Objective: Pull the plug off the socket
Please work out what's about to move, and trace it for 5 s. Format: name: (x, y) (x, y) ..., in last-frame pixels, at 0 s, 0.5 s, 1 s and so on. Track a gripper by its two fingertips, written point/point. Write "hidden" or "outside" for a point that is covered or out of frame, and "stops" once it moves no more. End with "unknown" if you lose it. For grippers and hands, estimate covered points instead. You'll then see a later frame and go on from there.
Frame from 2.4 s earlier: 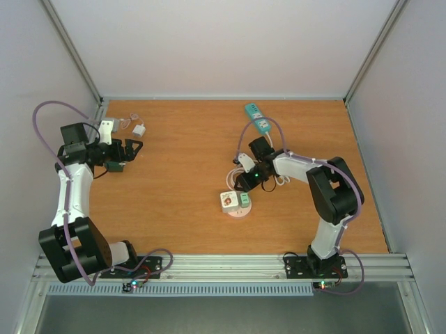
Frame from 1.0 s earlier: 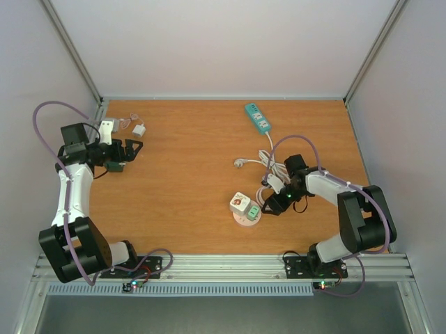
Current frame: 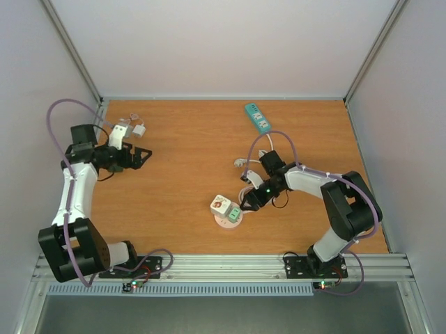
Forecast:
round pink socket with cord: (229, 216) (229, 216) (229, 216) (229, 216) (223, 212) (217, 210) (215, 210) stops
white cube plug adapter: (221, 206) (221, 206) (221, 206) (221, 206) (215, 202) (209, 201) (207, 202) stops
small mint green plug: (235, 214) (235, 214) (235, 214) (234, 214) (229, 209) (223, 206) stops
robot's left gripper: (134, 145)/(152, 153) (176, 158)/(186, 179) (183, 156)/(193, 179) (181, 154)/(192, 176) (180, 157)/(192, 179) (190, 179)/(194, 203) (201, 189)/(199, 214) (206, 195)/(203, 214) stops
robot's right gripper: (243, 207)/(246, 196) (246, 199)/(250, 181) (238, 222)/(239, 197) (232, 220)/(233, 202) (224, 214)/(224, 202) (218, 212)/(217, 200) (218, 213)/(216, 201) (218, 213)/(216, 202) (221, 220)/(217, 202) (220, 214)/(218, 203) (219, 214)/(218, 203)

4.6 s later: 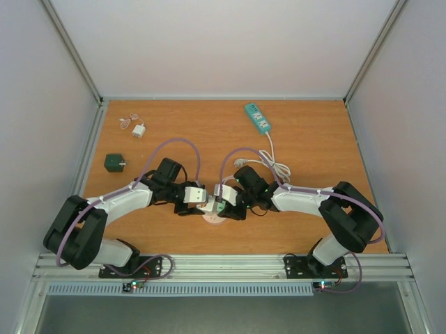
white cube plug adapter: (206, 204) (205, 204) (203, 204) (203, 204) (202, 203) (201, 203) (201, 203) (201, 201) (196, 192) (177, 170) (157, 149)
robot's left gripper: (206, 197)/(204, 213) (205, 197)/(204, 213) (204, 197)/(203, 213) (202, 197)/(201, 213) (202, 196)/(202, 212) (201, 196)/(200, 212) (201, 196)/(201, 212) (202, 192)/(202, 208) (199, 189)/(199, 205) (169, 155)/(173, 171) (150, 140)/(154, 155)

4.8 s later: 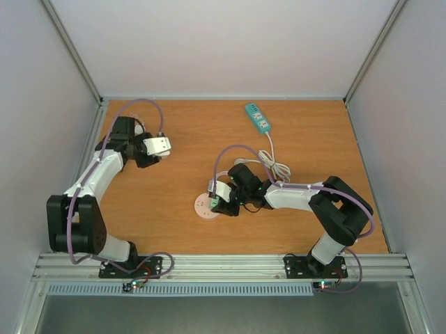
white cube plug adapter: (161, 150) (150, 149) (142, 158) (139, 163) stops
robot's left gripper: (156, 142)/(160, 158) (145, 143)/(147, 158) (138, 150)/(139, 165) (137, 155)/(137, 169) (140, 155)/(140, 174) (153, 149)/(155, 170) (170, 167)/(172, 187) (189, 197)/(187, 210) (200, 202)/(198, 211) (202, 200)/(201, 208) (203, 200)/(201, 207)

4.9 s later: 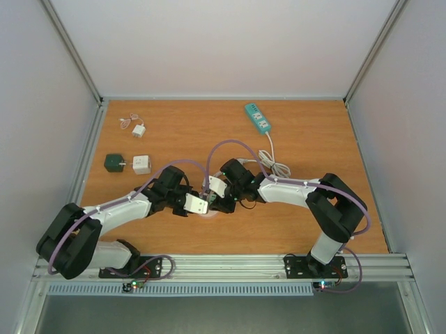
robot's left gripper: (203, 200)/(201, 207) (205, 200)/(203, 207) (206, 200)/(204, 207) (206, 199)/(205, 206) (205, 198)/(203, 206) (200, 210)/(197, 221) (207, 213)/(204, 225) (210, 212)/(207, 221) (212, 213)/(209, 222) (211, 212)/(207, 224) (199, 192)/(201, 213)
robot's right gripper: (211, 207)/(210, 196) (211, 207)/(210, 196) (211, 208)/(211, 196) (212, 207)/(212, 196) (212, 209)/(212, 198) (210, 210)/(210, 199) (209, 208)/(209, 198) (211, 207)/(211, 197) (213, 208)/(213, 197) (212, 208)/(212, 197) (207, 199)/(210, 187)

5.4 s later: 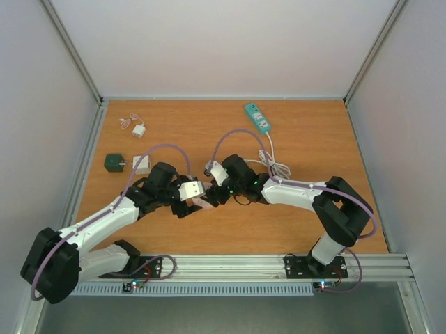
round pink socket with cord: (205, 196) (206, 196) (206, 196) (205, 196) (207, 202) (206, 207) (204, 210) (201, 211) stops
small mint green plug: (210, 193) (210, 194) (210, 194) hidden (210, 205) (208, 208) (203, 212) (200, 214) (200, 214) (200, 214) (198, 209)
robot's left gripper: (196, 186)/(201, 208) (202, 184)/(211, 202) (208, 183)/(216, 196) (208, 190)/(212, 198) (208, 199)/(210, 206) (205, 206)/(205, 213) (201, 209)/(200, 216) (200, 212)/(199, 219) (201, 212)/(200, 219) (201, 212)/(200, 220) (201, 209)/(200, 216)
robot's right gripper: (202, 197)/(208, 178) (224, 167)/(233, 150) (227, 165)/(237, 148) (229, 164)/(239, 147) (232, 180)/(237, 164) (228, 212)/(227, 194) (212, 223)/(211, 203) (206, 221)/(205, 202) (204, 222)/(203, 205) (203, 222)/(201, 210) (201, 222)/(200, 210)

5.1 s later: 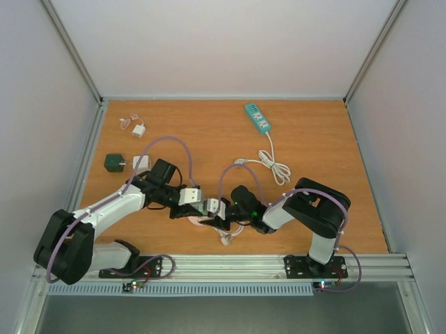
round pink socket with cord: (200, 213) (200, 212) (200, 212) (200, 212) (200, 212) (200, 212) (200, 212) (200, 212) (201, 207) (216, 201) (241, 194)
small mint green plug: (198, 207) (192, 200) (180, 168) (164, 139) stops
robot's left gripper: (203, 207)/(202, 214) (197, 204)/(196, 211) (179, 164)/(181, 169) (161, 136)/(165, 138) (162, 134)/(166, 135) (157, 133)/(167, 134) (150, 132)/(163, 134) (147, 128)/(160, 133) stops
robot's right gripper: (201, 221)/(200, 210) (202, 222)/(200, 208) (200, 220)/(198, 201) (198, 212)/(197, 191) (209, 213)/(209, 192) (216, 214)/(216, 194) (219, 219)/(220, 199) (218, 230)/(218, 212) (220, 217)/(222, 201) (241, 202)/(245, 189) (267, 199)/(273, 188)

